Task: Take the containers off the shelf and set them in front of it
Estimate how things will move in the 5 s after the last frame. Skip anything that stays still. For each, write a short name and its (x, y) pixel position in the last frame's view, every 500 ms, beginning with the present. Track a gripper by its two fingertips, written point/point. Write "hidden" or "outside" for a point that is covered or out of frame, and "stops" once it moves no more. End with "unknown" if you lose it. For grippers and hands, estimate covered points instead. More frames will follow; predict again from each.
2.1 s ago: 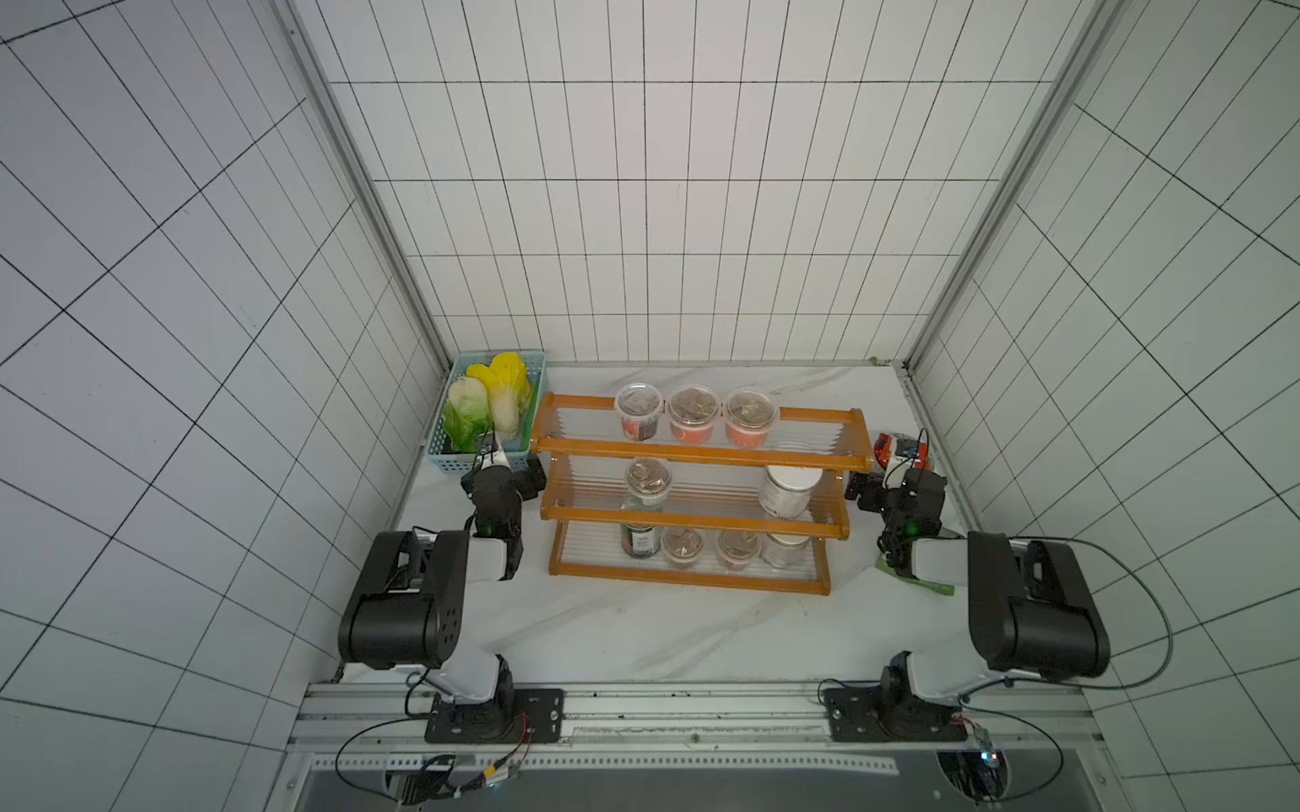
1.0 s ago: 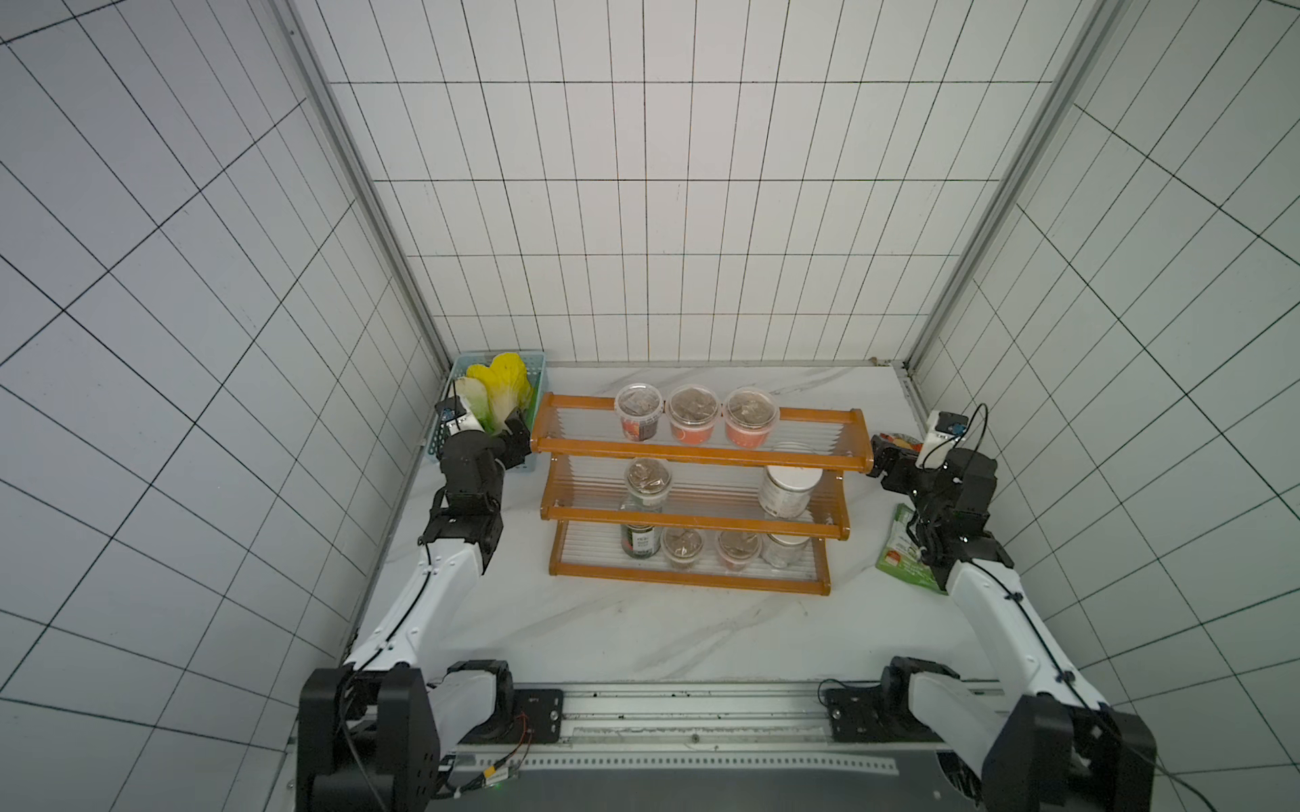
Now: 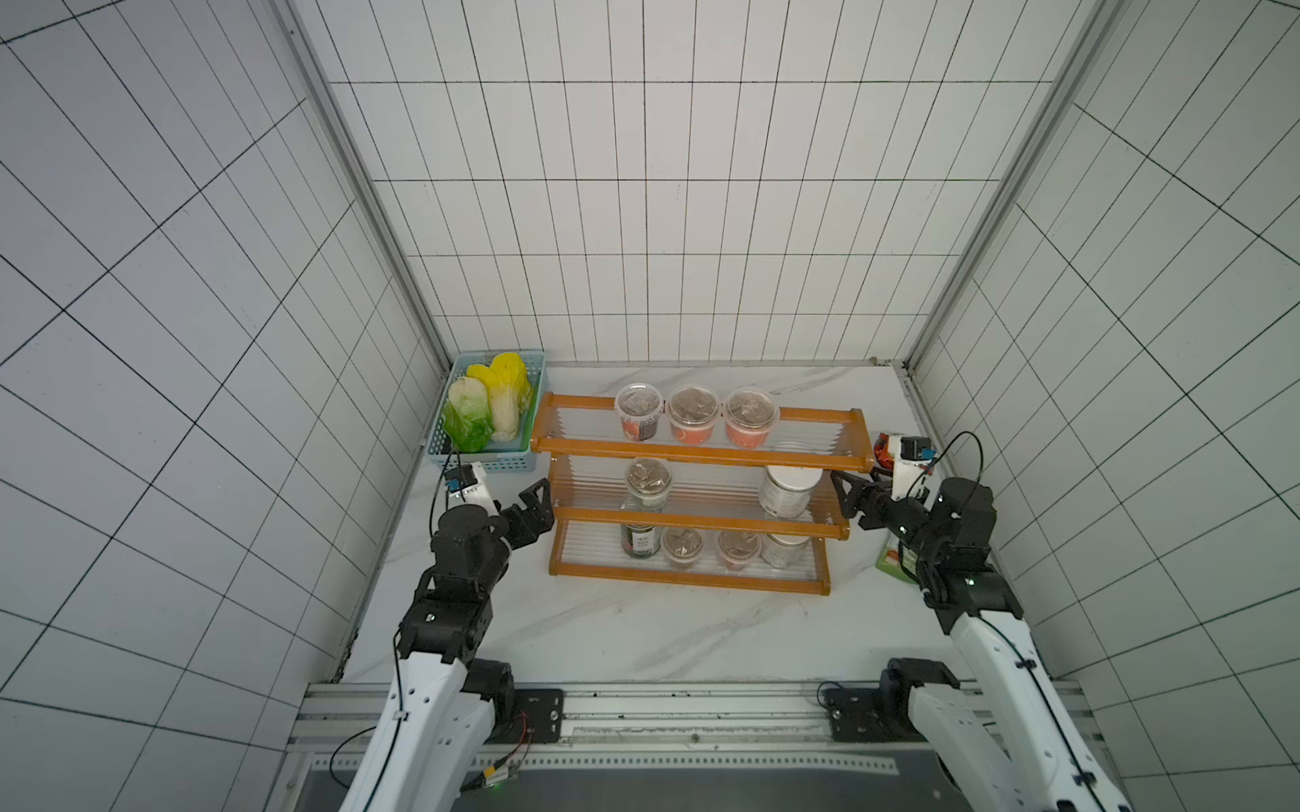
wooden three-tier shelf: (697, 493) (697, 493) (697, 493) (697, 492) (700, 485) (703, 462) (704, 430) (702, 398) (699, 385) stops
clear tub with dark and red label: (640, 412) (640, 412) (640, 412) (640, 411) (641, 402) (647, 382) (652, 353) (654, 323) (650, 310) stops
clear tub with red label: (693, 416) (693, 416) (693, 415) (693, 413) (693, 404) (698, 384) (700, 353) (698, 323) (695, 310) stops
clear tub with red label: (750, 418) (750, 418) (750, 418) (750, 417) (750, 408) (752, 386) (751, 354) (746, 323) (742, 310) stops
clear tub with green label: (648, 483) (648, 483) (648, 483) (648, 482) (651, 473) (655, 451) (661, 419) (662, 388) (659, 377) stops
large white can: (788, 487) (788, 487) (788, 487) (788, 486) (788, 477) (790, 452) (787, 419) (781, 386) (775, 373) stops
dark labelled can: (640, 534) (640, 534) (640, 534) (640, 533) (643, 527) (647, 507) (652, 474) (654, 443) (651, 429) stops
small clear tub: (682, 546) (682, 546) (682, 546) (682, 545) (684, 538) (689, 517) (691, 482) (691, 449) (689, 436) stops
small clear tub with red label: (737, 546) (737, 546) (737, 546) (737, 545) (738, 538) (742, 515) (743, 480) (738, 447) (734, 434) stops
white can: (784, 544) (784, 544) (784, 544) (784, 543) (784, 536) (786, 513) (783, 478) (777, 444) (772, 430) stops
robot's left gripper: (500, 503)/(544, 485) (527, 488)/(567, 477) (529, 466)/(556, 459) (540, 467)/(557, 464) (550, 459)/(559, 458) (561, 434)/(569, 434) (569, 405)/(576, 404) (574, 371)/(581, 371) (570, 358)/(578, 358) (567, 357)/(577, 357) (532, 361)/(550, 359)
robot's right gripper: (831, 472)/(868, 469) (837, 454)/(857, 451) (836, 451)/(849, 448) (833, 449)/(846, 446) (831, 440)/(843, 437) (830, 417)/(842, 414) (826, 384)/(837, 382) (819, 352)/(829, 350) (812, 342)/(823, 339) (818, 342)/(842, 338) (840, 367)/(873, 363)

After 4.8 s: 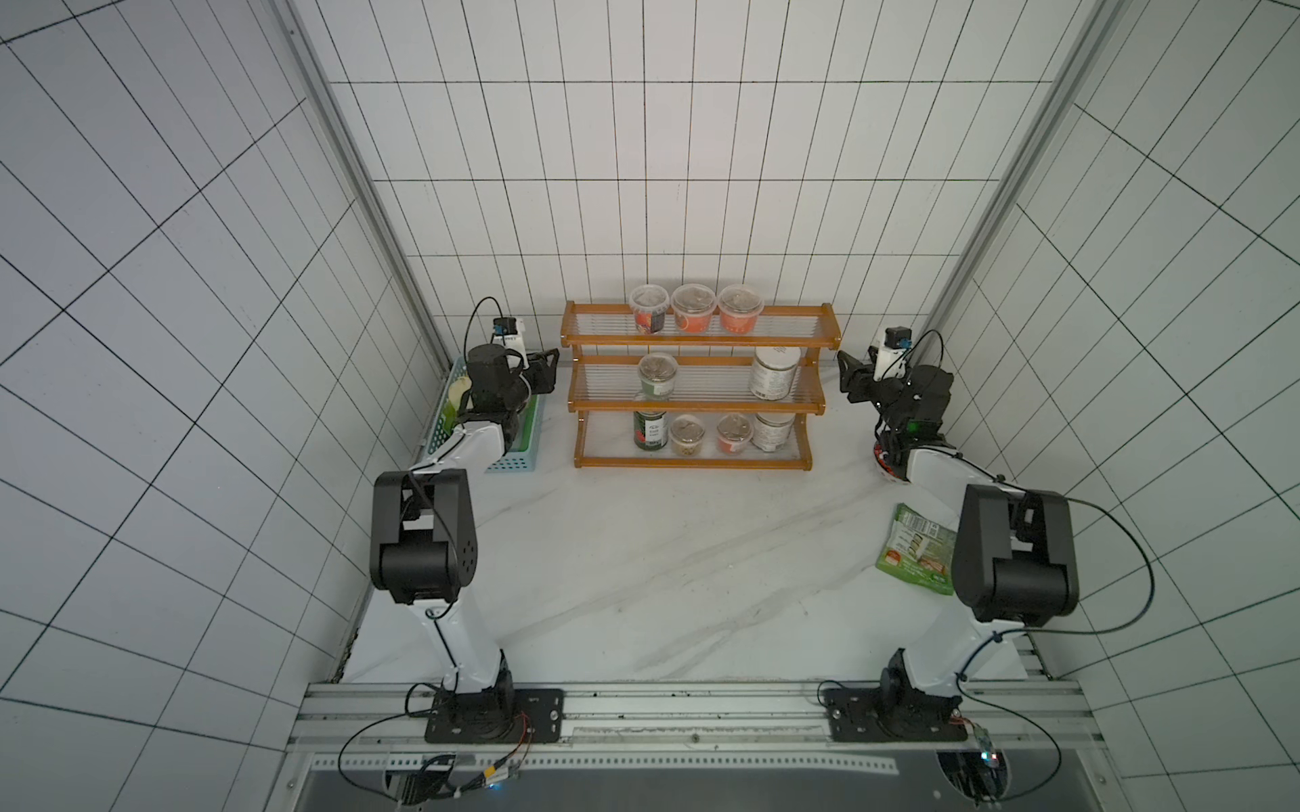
clear tub with dark and red label: (648, 309) (648, 309) (648, 309) (648, 309) (648, 309) (648, 309) (648, 309) (648, 309) (647, 309) (641, 309) (628, 355)
robot's left gripper: (542, 356)/(557, 354) (517, 389)/(548, 383) (541, 415)/(589, 414) (591, 366)/(636, 373) (613, 325)/(658, 333) (619, 317)/(662, 326) (627, 310)/(664, 319) (634, 308)/(661, 317) (636, 308)/(660, 317) (633, 308)/(656, 317) (608, 343)/(635, 352)
robot's right gripper: (839, 352)/(868, 348) (842, 391)/(885, 386) (824, 407)/(869, 395) (804, 414)/(839, 396) (794, 421)/(832, 405) (799, 422)/(842, 405) (800, 422)/(844, 404) stops

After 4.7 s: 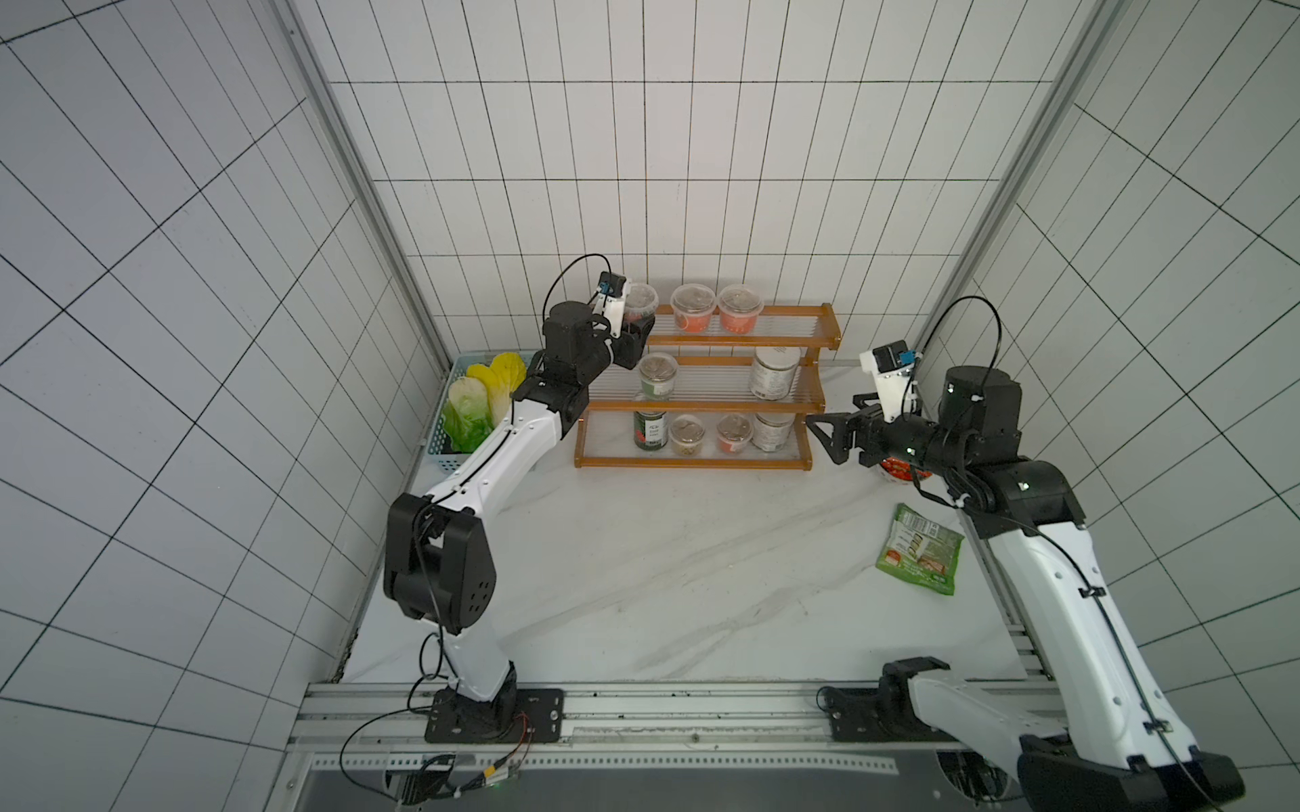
clear tub with dark and red label: (638, 309) (622, 387) (606, 465) (606, 485) (609, 490) (611, 493) (611, 493) hidden (611, 493) stops
robot's left gripper: (627, 311)/(651, 320) (608, 397)/(635, 406) (590, 483)/(614, 486) (589, 502)/(612, 503) (596, 503)/(618, 503) (594, 509)/(628, 509) (581, 509)/(621, 507) (587, 442)/(637, 444) (634, 330)/(683, 338) (665, 319)/(709, 331) (672, 314)/(710, 325)
robot's right gripper: (806, 419)/(852, 400) (804, 426)/(848, 406) (794, 436)/(836, 416) stops

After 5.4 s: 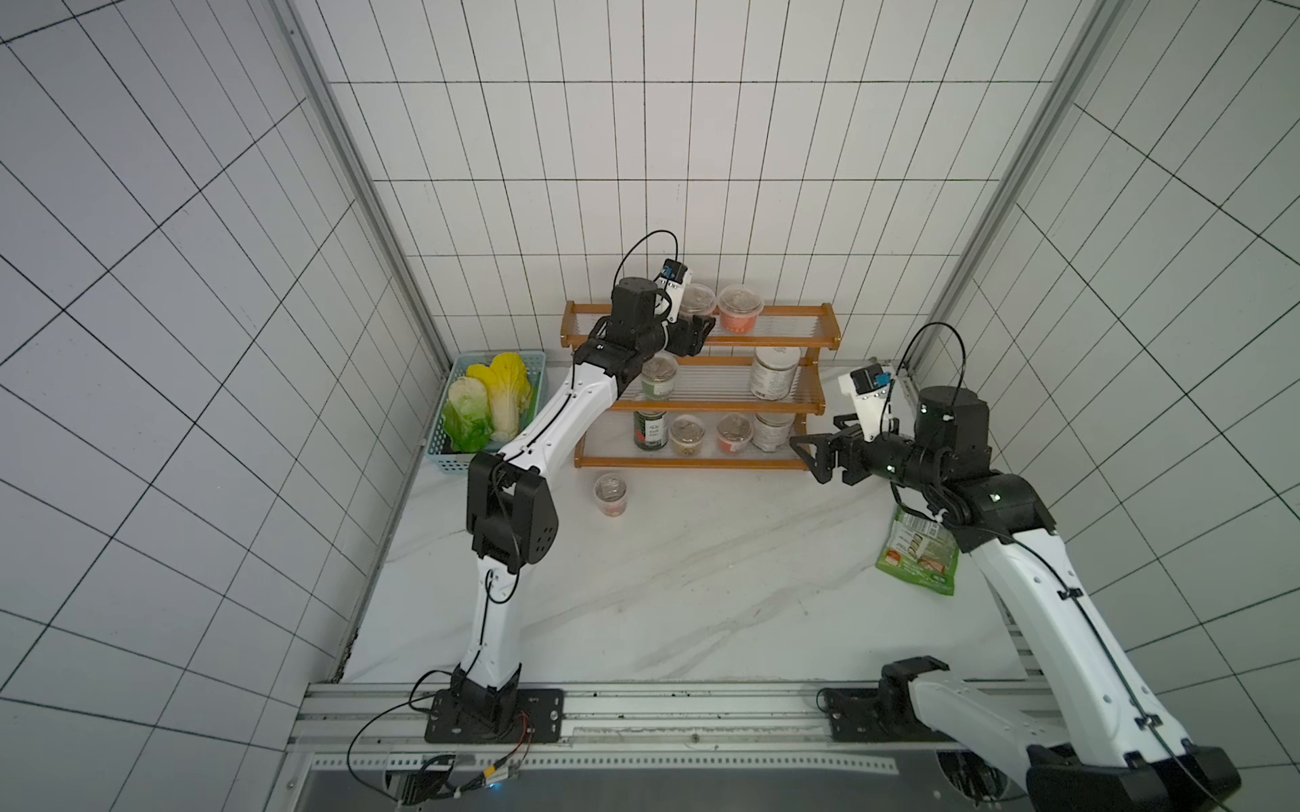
clear tub with red label: (695, 309) (697, 309) (687, 349) (695, 495) (680, 509) (673, 500) stops
robot's left gripper: (681, 309)/(713, 322) (685, 310)/(713, 322) (668, 347)/(700, 363) (674, 492)/(705, 508) (664, 506)/(694, 513) (654, 501)/(687, 506) (649, 492)/(697, 500) (611, 463)/(664, 470) (589, 433)/(639, 440) (598, 443)/(647, 453) (612, 465)/(657, 477)
robot's right gripper: (790, 441)/(832, 421) (789, 441)/(831, 422) (789, 438)/(831, 418) (792, 450)/(833, 428) (790, 454)/(831, 433) (788, 453)/(828, 433) (788, 453)/(828, 433) (772, 425)/(812, 407) (751, 358)/(796, 346) (734, 331)/(777, 320) (723, 324)/(763, 310)

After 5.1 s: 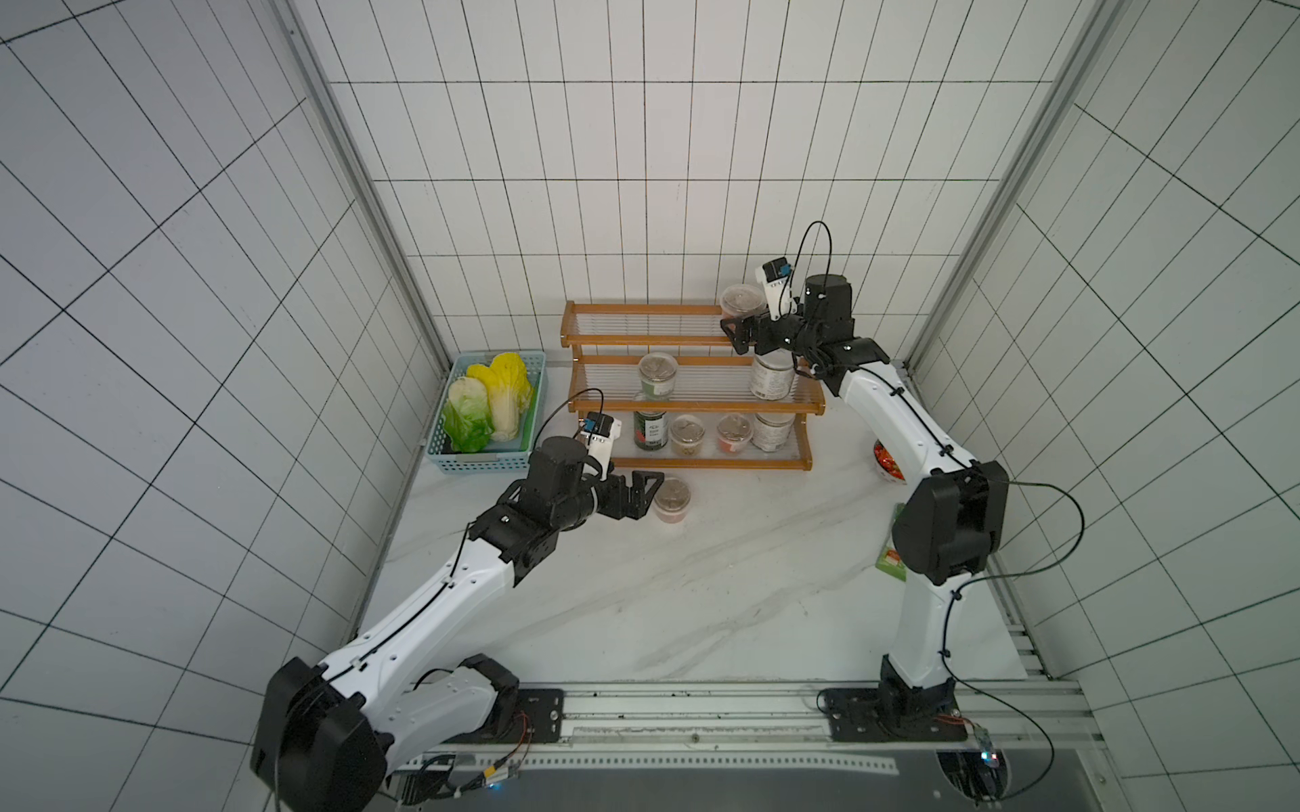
clear tub with red label: (741, 309) (739, 307) (752, 321) (755, 434) (745, 484) (740, 496) stops
robot's left gripper: (613, 465)/(658, 477) (615, 470)/(660, 483) (618, 475)/(662, 488) (631, 495)/(674, 511) (623, 493)/(668, 508) (617, 499)/(662, 513) (616, 501)/(662, 514) (616, 501)/(662, 514) (611, 495)/(658, 506) (622, 412)/(672, 417) (629, 384)/(677, 391)
robot's right gripper: (721, 322)/(760, 308) (721, 313)/(749, 298) (730, 333)/(759, 311) (737, 447)/(767, 423) (728, 498)/(756, 479) (723, 516)/(750, 498) (717, 515)/(748, 494) (720, 516)/(758, 491) (741, 504)/(784, 479) (762, 473)/(810, 449) (774, 473)/(823, 450)

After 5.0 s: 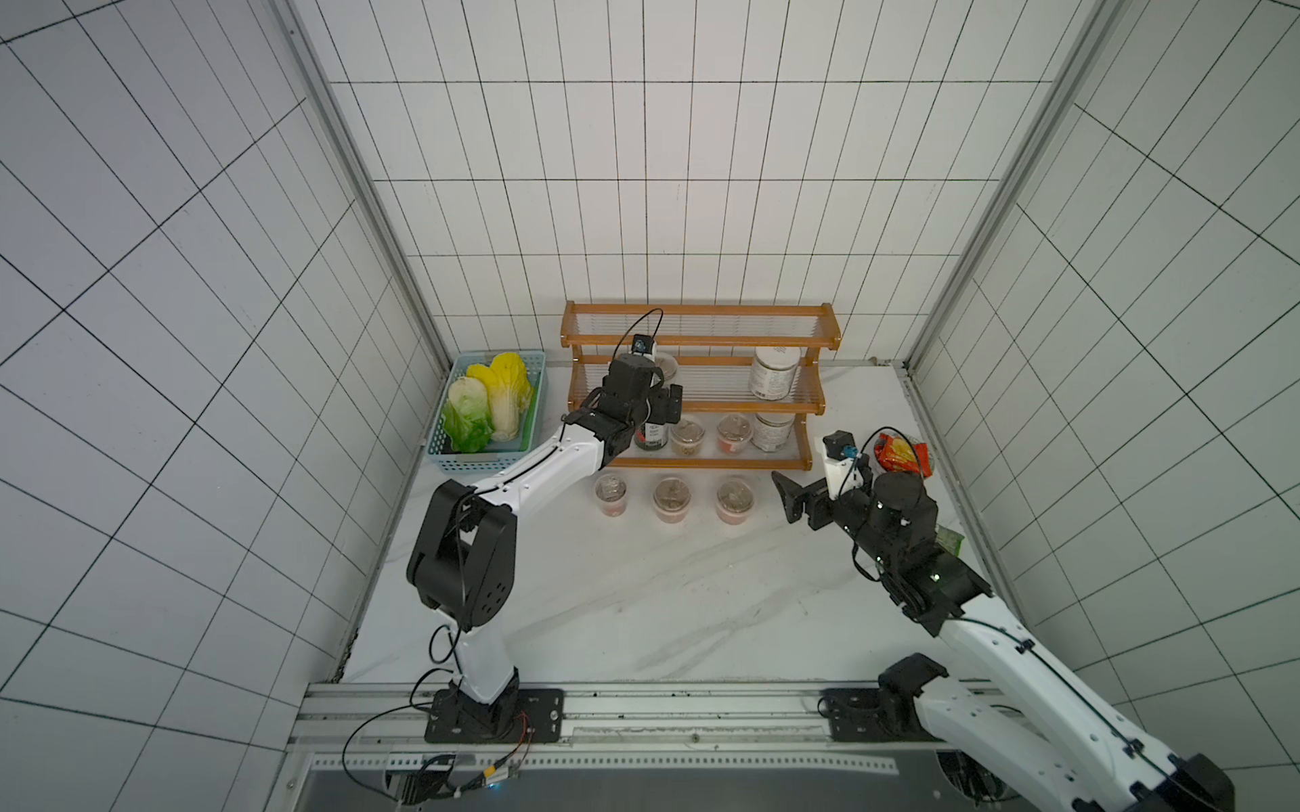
clear tub with green label: (658, 374) (662, 374) (670, 374) (670, 374) (675, 372) (679, 369) stops
robot's left gripper: (629, 384)/(677, 391) (642, 372)/(680, 380) (652, 379)/(682, 388) (643, 378)/(683, 391) (649, 365)/(690, 380) (664, 363)/(688, 373) (667, 365)/(688, 375) (659, 367)/(700, 384) (659, 350)/(703, 366) (665, 343)/(709, 358) (671, 342)/(704, 355)
robot's right gripper: (774, 473)/(823, 450) (785, 464)/(836, 443) (786, 465)/(838, 445) (787, 465)/(837, 445) (791, 459)/(841, 438) stops

